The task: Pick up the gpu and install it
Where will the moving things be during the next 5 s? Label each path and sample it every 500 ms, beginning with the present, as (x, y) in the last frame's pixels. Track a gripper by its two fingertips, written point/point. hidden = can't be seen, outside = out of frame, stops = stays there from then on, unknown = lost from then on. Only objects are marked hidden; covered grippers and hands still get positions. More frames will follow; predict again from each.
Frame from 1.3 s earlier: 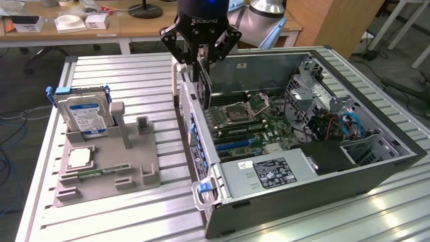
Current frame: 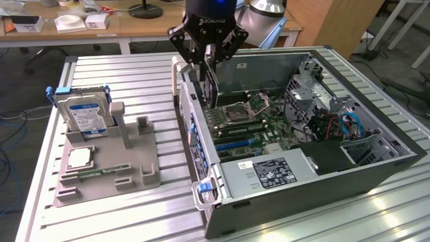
graphics card: (210, 80) (214, 80) (218, 79) (222, 79) (225, 79) (232, 78) (241, 78) (249, 78) (256, 77) (262, 76) (267, 76)
gripper: (209, 80)/(200, 81) (212, 80)/(203, 81) (215, 79)/(207, 80) (218, 79)/(210, 80) (224, 79)/(215, 80) (230, 78)/(222, 79) (238, 78)/(230, 79) (246, 77)/(238, 78) (254, 77)/(247, 78) (261, 77)/(254, 78) (268, 77)/(261, 78)

